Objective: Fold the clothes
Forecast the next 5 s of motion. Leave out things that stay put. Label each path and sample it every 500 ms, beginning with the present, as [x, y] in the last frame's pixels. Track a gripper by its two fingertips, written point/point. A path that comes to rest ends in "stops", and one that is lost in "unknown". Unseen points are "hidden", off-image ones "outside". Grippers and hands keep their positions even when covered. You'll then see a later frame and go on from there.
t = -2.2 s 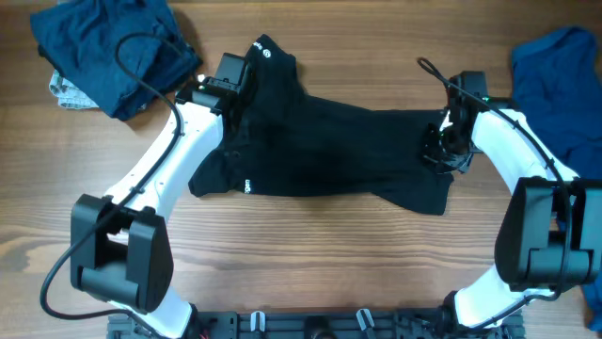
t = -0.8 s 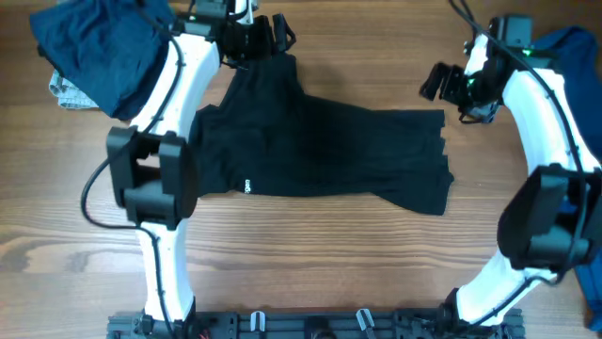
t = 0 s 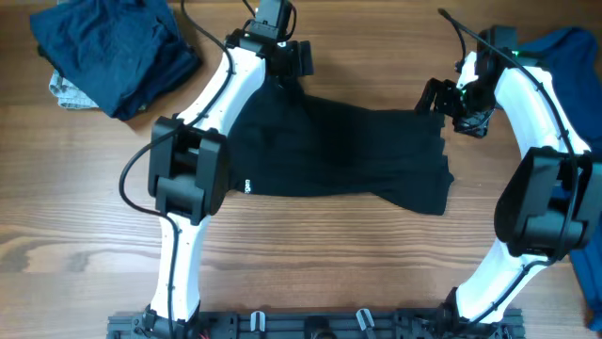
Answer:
robot's left gripper: [268, 68]/[307, 63] [269, 69]/[299, 68] [280, 69]/[288, 69] [283, 75]/[283, 75] [283, 76]/[283, 76] [283, 76]/[283, 76] [282, 77]/[283, 77] [282, 77]/[282, 77] [281, 77]/[281, 77] [275, 63]/[276, 63] [261, 78]/[261, 78]
robot's right gripper: [417, 111]/[454, 128] [417, 111]/[454, 129] [417, 110]/[454, 128] [417, 111]/[452, 128] [412, 114]/[438, 128] [408, 115]/[432, 127] [406, 123]/[430, 136] [415, 128]/[419, 130] [428, 122]/[428, 123] [430, 125]/[431, 125] [431, 126]/[432, 126]

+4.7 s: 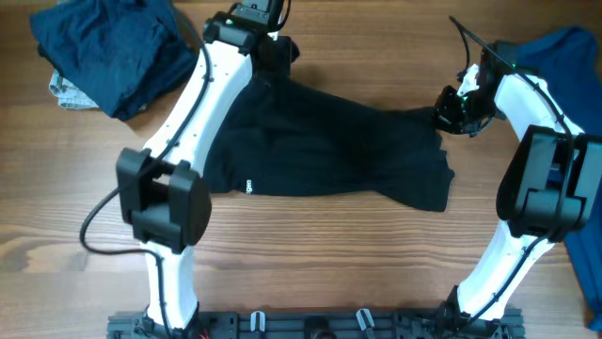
black shirt: [316, 143] [316, 146] [313, 151] [312, 154] stops
robot's left gripper: [270, 61]/[270, 61] [246, 80]/[246, 80] [230, 96]/[230, 96] [224, 115]/[224, 115] [224, 113]/[224, 113] [224, 113]/[224, 113] [224, 112]/[224, 112] [224, 112]/[224, 112] [225, 111]/[225, 111] [225, 109]/[225, 109] [228, 116]/[228, 116]
robot's right gripper: [430, 123]/[431, 123] [440, 113]/[441, 113] [449, 121]/[451, 122] [444, 128]/[459, 137] [391, 113]/[412, 116] [381, 119]/[403, 122] [379, 123]/[400, 128] [382, 124]/[397, 128] [389, 130]/[389, 130] [402, 127]/[402, 127] [420, 125]/[420, 126]

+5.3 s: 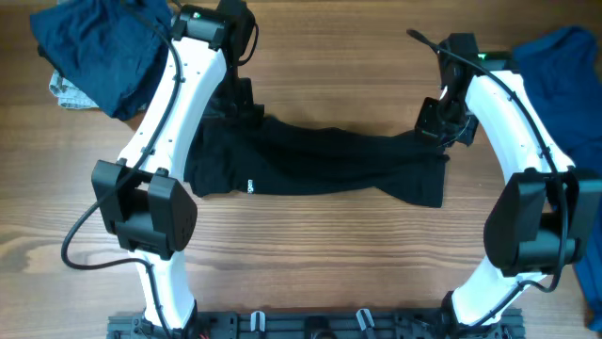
black shirt: [311, 159] [311, 161] [311, 162] [311, 163] [311, 163] [309, 162] [306, 161] [302, 154] stops
robot's left gripper: [225, 124]/[225, 123] [220, 134]/[221, 134] [217, 154]/[219, 154] [209, 151]/[227, 151] [259, 138]/[259, 138] [263, 163]/[265, 163] [229, 159]/[230, 159] [221, 153]/[221, 153] [219, 129]/[219, 129] [239, 133]/[240, 132] [224, 134]/[225, 133]
robot's right gripper: [433, 142]/[434, 142] [447, 159]/[447, 159] [448, 160]/[448, 161] [432, 151]/[444, 155] [410, 143]/[410, 144] [396, 168]/[399, 169] [408, 165]/[413, 167] [422, 150]/[427, 152] [436, 109]/[443, 112] [389, 139]/[395, 141] [400, 155]/[406, 158]

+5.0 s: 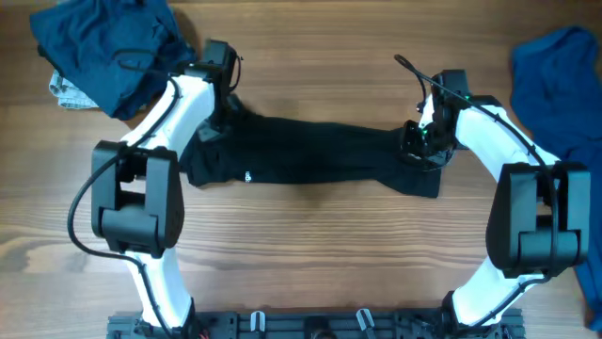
black shirt: [301, 150] [301, 150] [303, 150] [304, 150] [304, 150] [304, 150] [303, 150] [318, 149] [326, 148] [323, 147] [321, 147]
robot's left gripper: [229, 135]/[230, 134] [183, 123]/[183, 123] [202, 122]/[203, 121] [220, 133]/[243, 124] [210, 137]/[253, 120] stops
robot's right gripper: [399, 155]/[405, 158] [407, 157]/[414, 159] [437, 162]/[447, 168] [445, 136]/[481, 156] [438, 150]/[463, 171] [426, 150]/[446, 171] [397, 151]/[412, 164] [425, 168]/[426, 169] [468, 147]/[469, 147] [411, 145]/[420, 146] [385, 145]/[412, 149]

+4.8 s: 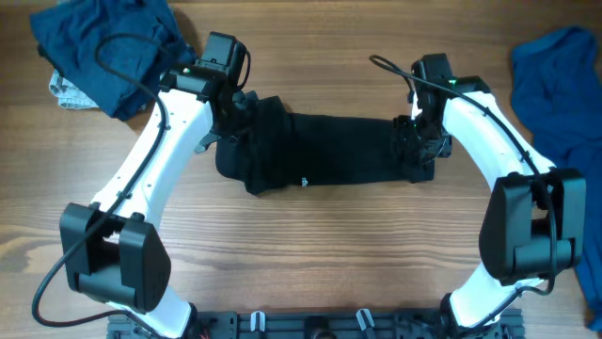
black shirt: [321, 147] [321, 147] [321, 147] [321, 147] [321, 147] [321, 147] [321, 147] [311, 148] [309, 148] [348, 147] [351, 146]
robot's right gripper: [394, 147]/[424, 150] [381, 124]/[410, 130] [399, 125]/[411, 129] [359, 145]/[364, 147] [422, 99]/[450, 118] [436, 131]/[461, 150] [419, 132]/[436, 149] [397, 146]/[405, 154] [402, 152]/[403, 153] [456, 137]/[457, 137] [419, 135]/[421, 135]

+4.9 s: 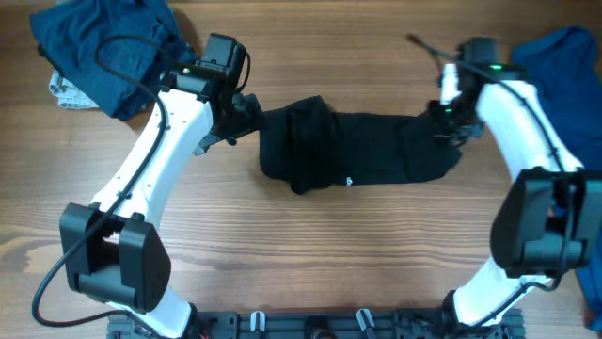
black shirt: [354, 146] [340, 146] stops
robot's left gripper: [208, 142]/[252, 125] [208, 142]/[252, 125] [208, 143]/[252, 126] [208, 141]/[252, 125] [209, 141]/[253, 124] [208, 143]/[252, 126] [208, 143]/[252, 126] [208, 143]/[252, 126] [208, 143]/[252, 126] [208, 143]/[252, 127] [236, 147]/[277, 137]
robot's right gripper: [435, 134]/[437, 134] [356, 140]/[393, 136] [373, 114]/[403, 118] [388, 152]/[389, 152] [361, 151]/[362, 151] [357, 129]/[361, 130] [370, 132]/[372, 133] [380, 134]/[386, 138] [367, 163]/[370, 169] [375, 139]/[385, 148] [382, 129]/[407, 142]

